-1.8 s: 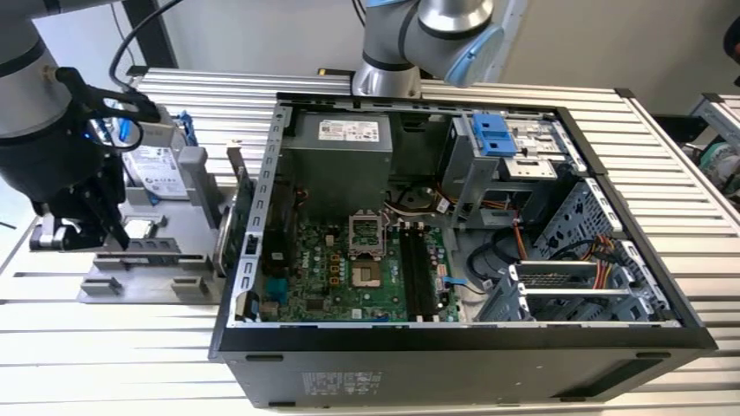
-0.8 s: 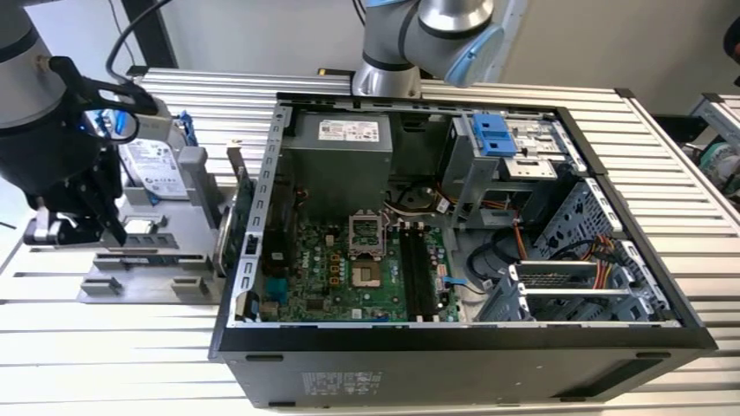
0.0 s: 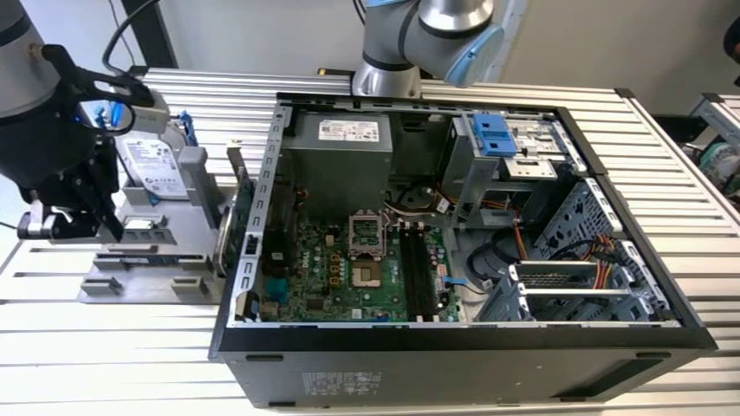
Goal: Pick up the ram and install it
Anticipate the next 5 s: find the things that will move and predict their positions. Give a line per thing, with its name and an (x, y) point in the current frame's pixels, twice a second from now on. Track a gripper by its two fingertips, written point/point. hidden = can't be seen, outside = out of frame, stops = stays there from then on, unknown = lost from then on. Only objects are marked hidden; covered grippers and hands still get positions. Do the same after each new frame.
RAM stick: (111, 237) (109, 233) (105, 230) (103, 227) (101, 223) (98, 220) (96, 217) (94, 214) (91, 210) (88, 207) (85, 203)
gripper: (112, 236)/(112, 236) (109, 233)/(109, 233) (107, 230)/(107, 230) (105, 226)/(105, 226) (103, 223)/(103, 223) (100, 220)/(100, 220) (98, 216)/(98, 216) (96, 213)/(96, 213) (93, 210)/(93, 210) (90, 206)/(90, 206) (88, 203)/(88, 203)

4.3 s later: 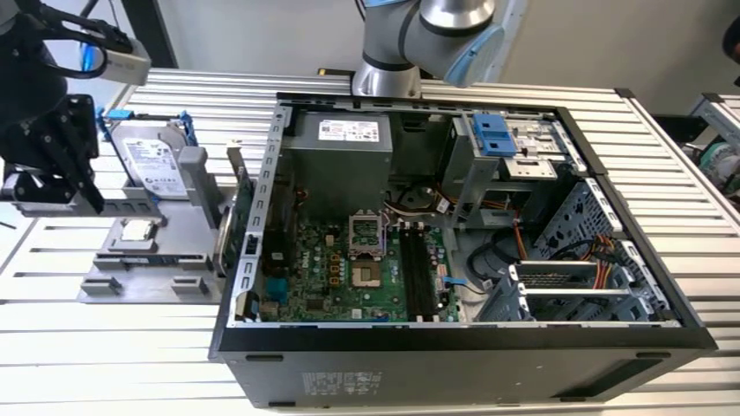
RAM stick: (89, 208) (86, 204) (84, 201) (81, 197) (78, 194) (75, 190) (72, 187) (71, 185) (71, 185) (68, 182) (66, 179)
gripper: (91, 207)/(91, 207) (89, 204)/(89, 204) (87, 201)/(87, 201) (84, 197)/(84, 197) (81, 192)/(81, 192) (78, 189)/(78, 189) (76, 186)/(76, 186) (75, 184)/(75, 184) (75, 184)/(75, 184) (73, 182)/(73, 182) (71, 178)/(71, 178)

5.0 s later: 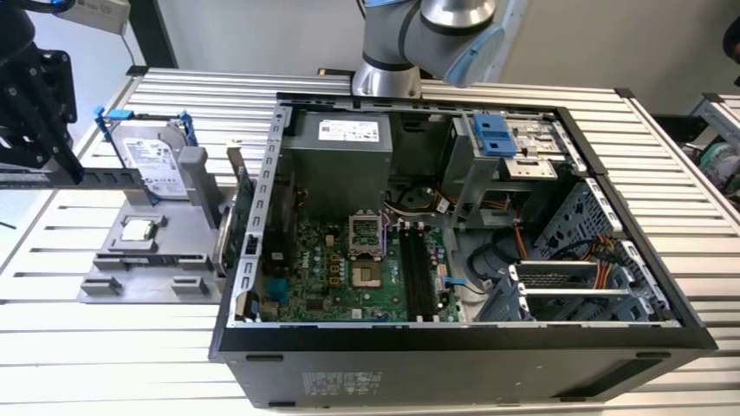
RAM stick: (66, 179) (70, 179) (74, 179) (79, 179) (83, 179) (89, 179) (96, 179) (104, 179) (111, 179) (116, 179) (121, 179)
gripper: (71, 178)/(71, 178) (71, 178)/(71, 178) (70, 178)/(70, 178) (76, 178)/(76, 178) (85, 178)/(85, 178) (92, 178)/(92, 178) (100, 178)/(100, 178) (108, 178)/(108, 178) (115, 179)/(115, 179) (121, 179)/(121, 179) (127, 179)/(127, 179)

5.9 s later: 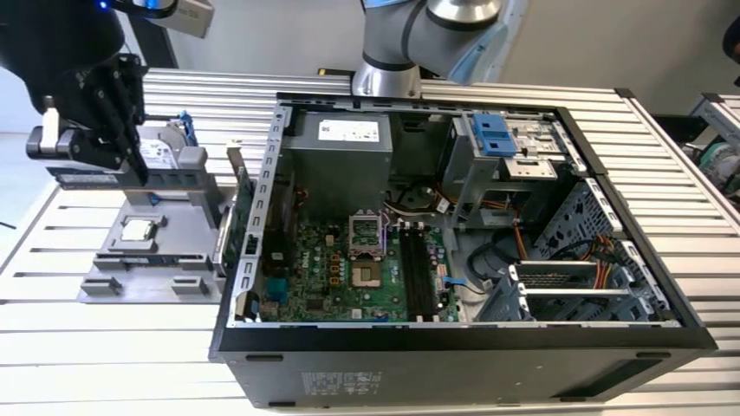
RAM stick: (129, 180) (135, 180) (142, 180) (149, 180) (159, 180) (168, 180) (175, 180) (184, 180) (192, 181) (198, 181) (205, 181)
gripper: (137, 179)/(137, 179) (141, 179)/(141, 179) (147, 180)/(147, 180) (156, 180)/(156, 180) (167, 180)/(167, 180) (176, 180)/(176, 180) (184, 180)/(184, 180) (192, 181)/(192, 181) (200, 181)/(200, 181) (207, 181)/(207, 181) (214, 181)/(214, 181)

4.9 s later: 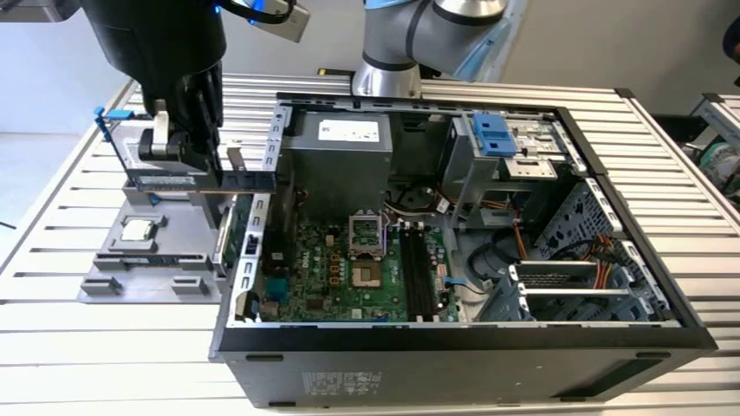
RAM stick: (203, 181) (210, 181) (217, 181) (226, 181) (234, 181) (242, 181) (250, 182) (258, 182) (265, 183) (274, 183) (284, 183)
gripper: (213, 181)/(213, 181) (220, 181)/(220, 181) (227, 181)/(227, 181) (234, 181)/(234, 181) (241, 181)/(241, 181) (249, 182)/(249, 182) (257, 182)/(257, 182) (264, 182)/(264, 182) (272, 182)/(272, 182) (280, 182)/(280, 182) (290, 182)/(290, 182)

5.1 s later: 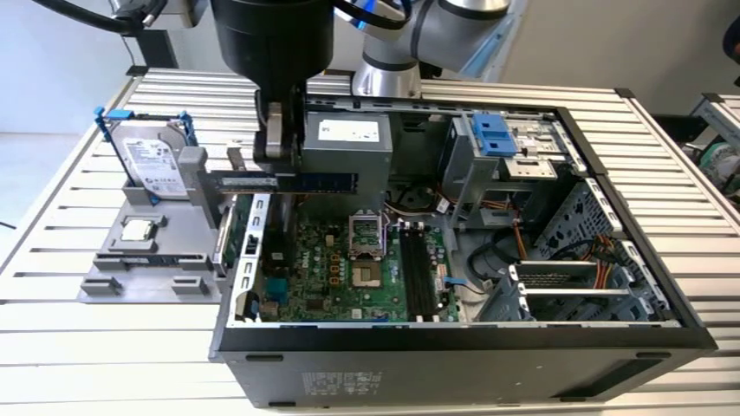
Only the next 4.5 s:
RAM stick: (286, 183) (296, 183) (305, 183) (314, 183) (323, 183) (332, 183) (341, 183) (350, 183) (359, 183) (364, 183)
gripper: (292, 182)/(292, 182) (302, 182)/(302, 182) (312, 183)/(312, 183) (321, 183)/(321, 183) (331, 183)/(331, 183) (339, 183)/(339, 183) (349, 183)/(349, 183) (357, 183)/(357, 183) (366, 183)/(366, 183) (374, 183)/(374, 183)

